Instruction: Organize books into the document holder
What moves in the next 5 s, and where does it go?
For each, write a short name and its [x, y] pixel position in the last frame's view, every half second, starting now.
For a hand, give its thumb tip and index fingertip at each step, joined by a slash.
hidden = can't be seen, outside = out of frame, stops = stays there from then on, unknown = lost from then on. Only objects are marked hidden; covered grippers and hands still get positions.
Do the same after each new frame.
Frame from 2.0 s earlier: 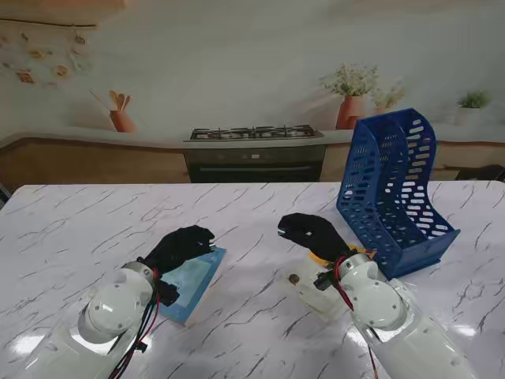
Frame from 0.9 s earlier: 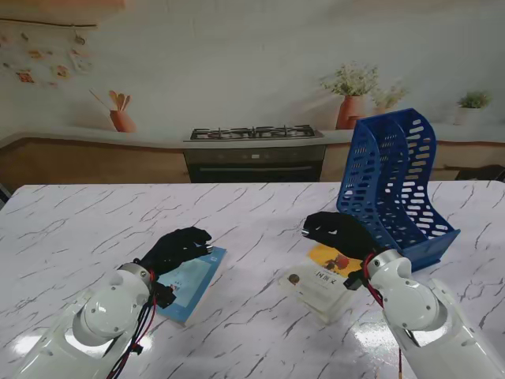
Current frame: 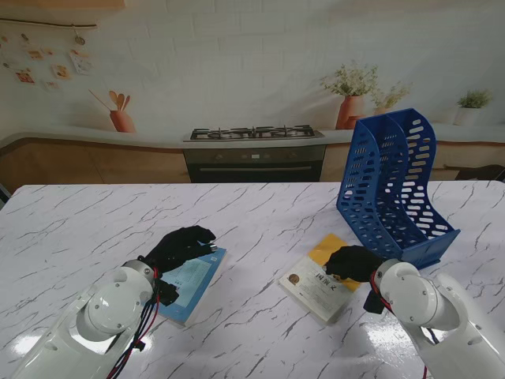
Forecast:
yellow and white book: [322, 277] [322, 277] [315, 285] [301, 299] [294, 305] [294, 306] [294, 306] [291, 301] [286, 295] [284, 291] [284, 290]
left hand: [215, 248]/[215, 237] [215, 248]/[214, 237] [213, 250]/[212, 239] [213, 251]/[212, 241] [215, 250]/[215, 240] [217, 249]/[217, 239] [220, 248]/[220, 238] [223, 249]/[223, 239] [224, 251]/[225, 240] [228, 252]/[229, 242] [235, 249]/[234, 240]
right hand: [324, 268]/[327, 271] [313, 266]/[315, 268] [288, 278]/[290, 277] [270, 295]/[271, 290] [282, 296]/[282, 292] [298, 297]/[300, 293] [304, 298]/[308, 296] [300, 290]/[303, 287] [291, 275]/[292, 272] [289, 272]/[289, 265] [296, 261]/[300, 252]

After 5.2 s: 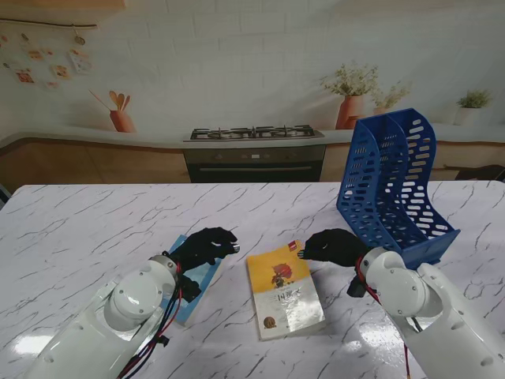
yellow and white book: [284, 290] [284, 290] [284, 290] [284, 290] [282, 289] [279, 287] [280, 291] [279, 286] [279, 268] [282, 255] [284, 247]
left hand: [238, 248]/[236, 239] [245, 244]/[236, 250] [248, 242]/[235, 258] [255, 243]/[243, 262] [258, 245]/[249, 265] [259, 245]/[251, 267] [261, 264]/[257, 251] [261, 260]/[259, 240] [264, 241]/[265, 219] [269, 227]/[272, 203] [274, 219]/[278, 195]
right hand: [299, 254]/[305, 246] [290, 253]/[305, 251] [286, 255]/[305, 259] [285, 255]/[305, 262] [283, 256]/[302, 263] [279, 257]/[298, 262] [281, 257]/[298, 256] [288, 246]/[301, 242] [293, 214]/[301, 202] [289, 206]/[290, 194] [291, 216]/[292, 197]

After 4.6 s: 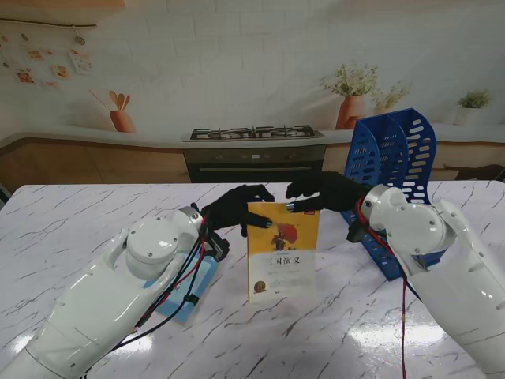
yellow and white book: [282, 252] [285, 246] [286, 244] [286, 241] [286, 236] [299, 221] [327, 200] [372, 188] [411, 190] [436, 196] [445, 195]
left hand: [271, 223]/[274, 199] [275, 218]/[279, 194] [279, 217]/[283, 194] [279, 212]/[284, 192] [277, 203]/[270, 189] [263, 201]/[260, 186] [251, 209]/[253, 193] [245, 220]/[245, 206] [240, 224]/[240, 211] [237, 226]/[237, 213] [235, 227]/[235, 214]
right hand: [288, 207]/[286, 194] [292, 219]/[294, 197] [297, 225]/[292, 201] [296, 222]/[293, 200] [295, 215]/[294, 195] [308, 200]/[309, 180] [338, 181]/[341, 160] [385, 168]/[390, 145] [426, 170]/[433, 146] [451, 176]/[459, 152] [459, 175]/[467, 151]

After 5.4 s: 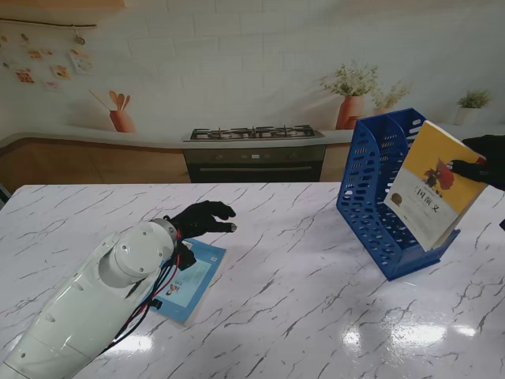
yellow and white book: [435, 186] [424, 184] [412, 182] [403, 184] [397, 195] [394, 206] [392, 210] stops
right hand: [448, 165]/[456, 144] [434, 164]/[443, 144] [420, 163]/[429, 145] [407, 166]/[416, 150] [397, 180]/[407, 164] [395, 196]/[404, 179] [396, 201]/[404, 186] [397, 197]/[403, 184] [396, 190]/[403, 174] [370, 174]/[376, 156] [341, 166]/[347, 147]

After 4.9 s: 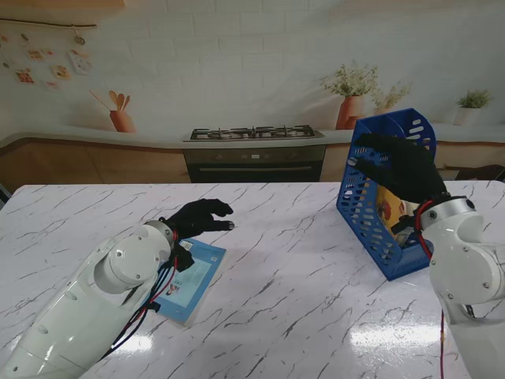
light blue book: [183, 278] [183, 278] [183, 278] [183, 278] [183, 278] [184, 277] [185, 276] [186, 277] [197, 276] [215, 271] [233, 269]
left hand: [234, 225]/[232, 212] [228, 229]/[228, 214] [215, 242]/[213, 231] [191, 268]/[186, 263] [201, 263]/[196, 267] [205, 258]/[199, 263] [200, 255]/[196, 257] [176, 266]/[169, 268] [186, 266]/[180, 270] [205, 261]/[199, 266] [229, 256]/[223, 262]
right hand: [349, 162]/[355, 142] [310, 182]/[313, 165] [299, 211]/[300, 202] [297, 219]/[297, 212] [297, 220]/[297, 214] [297, 222]/[298, 215] [298, 223]/[298, 216] [297, 223]/[297, 216] [296, 224]/[296, 218] [295, 228]/[295, 223] [296, 231]/[296, 227]

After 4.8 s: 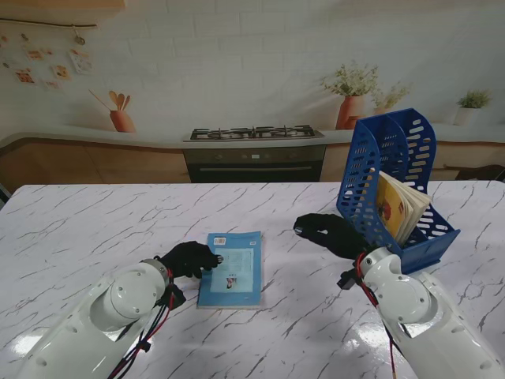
light blue book: [231, 269] [235, 269] [236, 268] [240, 268] [260, 266] [269, 264] stops
left hand: [222, 258]/[215, 264] [242, 253]/[237, 258] [220, 254]/[214, 257] [227, 256]/[220, 261] [247, 256]/[239, 261] [252, 249]/[245, 253] [238, 236]/[225, 242] [237, 232]/[221, 245] [245, 231]/[233, 246] [247, 230]/[236, 245] [246, 229]/[238, 244]
right hand: [295, 230]/[295, 226] [298, 234]/[298, 230] [298, 236]/[298, 232] [296, 237]/[296, 233] [297, 239]/[298, 234] [297, 242]/[303, 238] [289, 230]/[302, 234] [282, 231]/[299, 238] [273, 231]/[289, 240] stops

